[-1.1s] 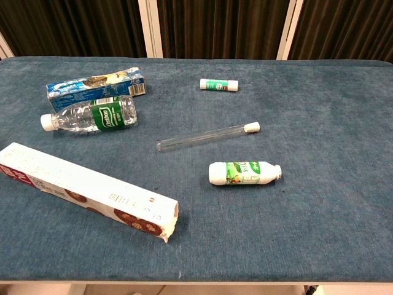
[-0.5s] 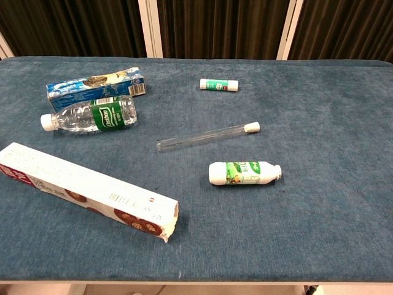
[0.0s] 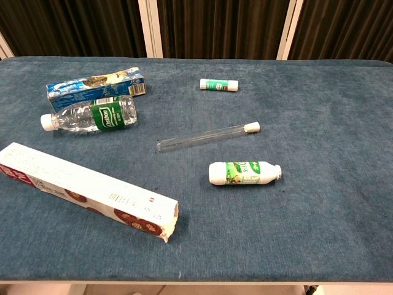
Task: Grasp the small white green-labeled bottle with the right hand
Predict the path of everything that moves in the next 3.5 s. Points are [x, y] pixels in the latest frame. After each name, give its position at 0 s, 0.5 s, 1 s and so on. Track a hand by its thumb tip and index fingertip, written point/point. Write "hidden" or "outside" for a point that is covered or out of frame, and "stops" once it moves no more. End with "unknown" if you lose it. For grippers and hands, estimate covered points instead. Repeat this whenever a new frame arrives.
five-fingered robot hand: outside [295, 181]/[260, 133] [261, 182]/[235, 144] [240, 181]/[221, 151] [232, 180]/[218, 154] [225, 181]/[217, 158] [219, 180]/[211, 158] [216, 172]/[210, 152]

